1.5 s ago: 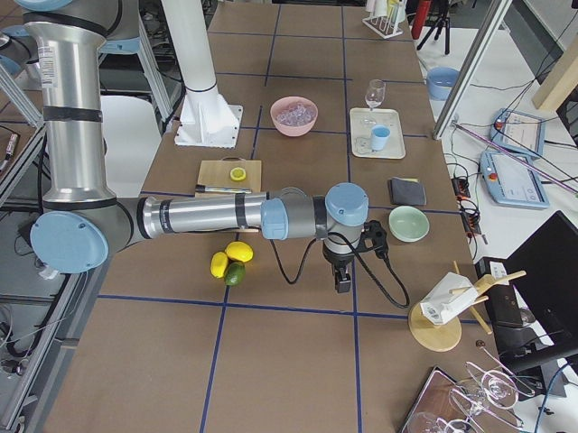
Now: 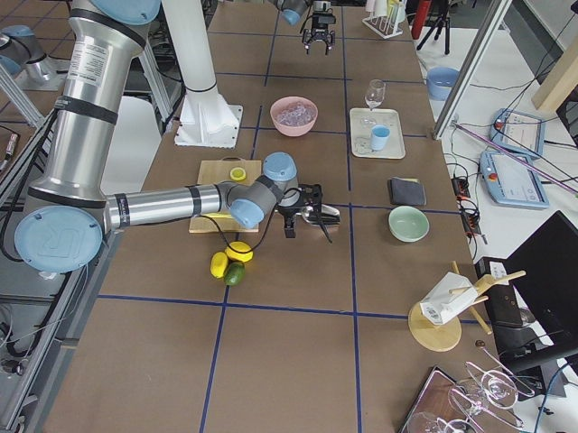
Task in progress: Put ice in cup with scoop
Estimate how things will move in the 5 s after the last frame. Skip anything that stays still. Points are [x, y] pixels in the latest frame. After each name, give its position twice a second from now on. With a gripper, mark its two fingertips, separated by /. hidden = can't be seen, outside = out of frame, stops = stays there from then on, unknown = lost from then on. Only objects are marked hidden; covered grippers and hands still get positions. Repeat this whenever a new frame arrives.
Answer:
metal scoop: [315, 214] [315, 214] [315, 214] [315, 214] [317, 205] [319, 196] [314, 177] [310, 158] [304, 142] [297, 131] [293, 116]
robot's left gripper: [326, 56]/[309, 55] [324, 59]/[307, 58] [324, 60]/[307, 59] [325, 60]/[307, 59] [325, 60]/[307, 60] [325, 64]/[307, 63] [320, 76]/[301, 74] [315, 87]/[297, 84] [307, 98]/[289, 94] stops
robot's right gripper: [294, 212]/[294, 236] [286, 201]/[284, 222] [282, 202]/[282, 222] [283, 208]/[282, 221] [287, 211]/[287, 216] [289, 200]/[290, 204] [293, 186]/[295, 191] [289, 171]/[292, 175] [277, 157]/[281, 160] [274, 146]/[278, 149] [273, 125]/[277, 127]

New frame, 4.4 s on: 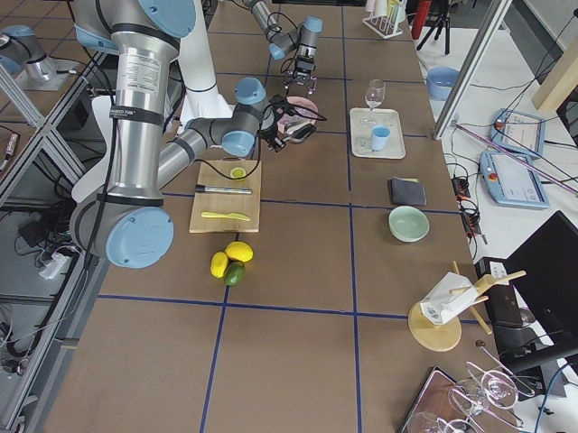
metal scoop: [297, 133] [293, 119] [290, 105] [286, 105] [284, 108] [283, 109] [284, 109] [284, 109] [285, 110] stops
robot's right gripper: [274, 148]/[278, 151] [274, 128]/[278, 131] [269, 111]/[273, 113] [268, 110]/[272, 111] [268, 110]/[273, 111] [268, 110]/[273, 111] [268, 109]/[273, 109] [269, 109]/[274, 110] [270, 109]/[275, 110] [272, 111]/[277, 111] [275, 114]/[280, 115]

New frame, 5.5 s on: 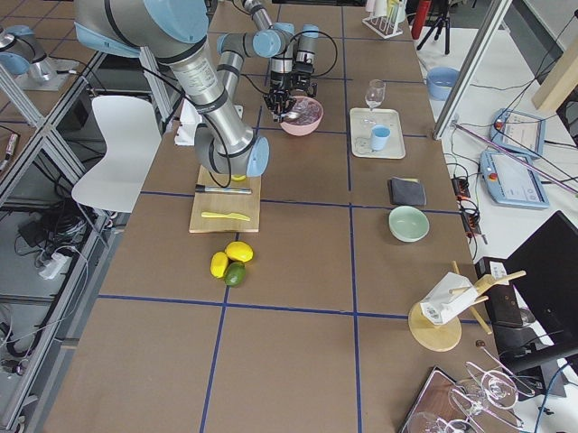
metal scoop: [290, 115] [292, 116] [293, 115] [294, 114] [295, 112] [296, 109] [306, 110] [328, 114] [350, 119] [356, 120] [361, 120]
robot's left gripper: [308, 107]/[289, 104] [307, 107]/[289, 104] [307, 107]/[288, 103] [307, 106]/[288, 103] [306, 106]/[288, 103] [306, 106]/[288, 103] [307, 105]/[289, 102] [310, 103]/[291, 100] [315, 91]/[296, 90] [318, 82]/[299, 81] [318, 81]/[300, 80]
robot's right gripper: [276, 122]/[280, 123] [276, 130]/[280, 131] [275, 136]/[279, 137] [276, 138]/[280, 139] [277, 136]/[282, 138] [276, 133]/[280, 134] [280, 132]/[283, 134] [297, 134]/[301, 137] [319, 133]/[322, 136] [332, 134]/[335, 137] [341, 128]/[344, 131]

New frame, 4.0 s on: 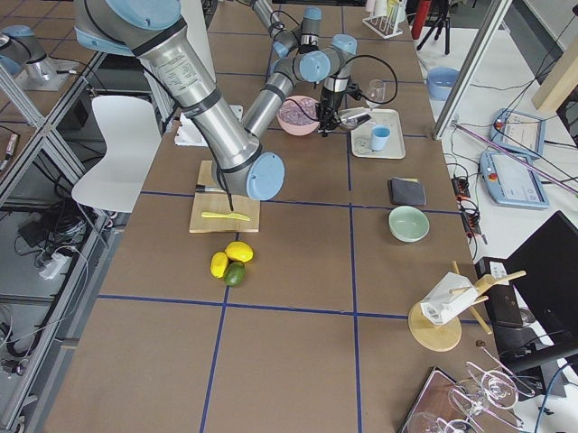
metal scoop: [350, 119] [356, 120] [361, 120] [365, 122] [365, 124] [364, 124] [362, 127] [360, 129] [353, 142] [341, 165] [327, 190]
robot's right gripper: [319, 133]/[322, 136] [332, 134]/[335, 137] [341, 128]/[344, 131] [340, 127]/[344, 129] [342, 127]/[346, 129] [345, 127]/[349, 129] [346, 128]/[351, 130] [341, 132]/[346, 134] [320, 154]/[323, 156] [300, 175]/[300, 178] [286, 201]/[286, 205]

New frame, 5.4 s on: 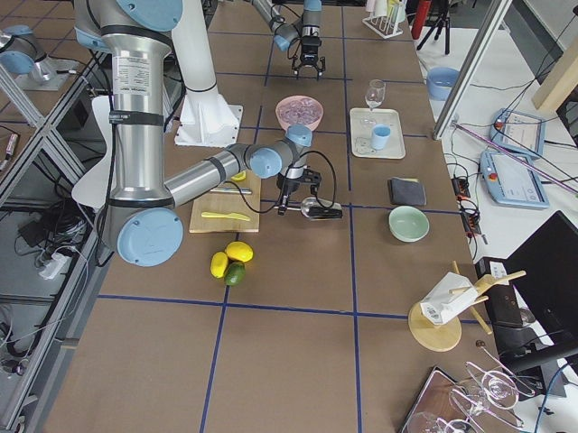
robot's left gripper: [318, 82]/[299, 81] [318, 82]/[299, 81] [318, 82]/[299, 81] [318, 81]/[299, 81] [319, 80]/[300, 79] [326, 71]/[308, 72] [340, 50]/[323, 54] [347, 26]/[334, 36] outside/[342, 9] outside/[335, 4] outside/[329, 1]
robot's right gripper: [280, 210]/[280, 214] [275, 212]/[275, 216] [275, 213]/[274, 218] [275, 211]/[274, 219] [278, 201]/[276, 218] [288, 183]/[285, 203] [309, 188]/[302, 210] [318, 201]/[310, 224] [321, 209]/[315, 233] [327, 228]/[324, 254] [326, 250]/[326, 279]

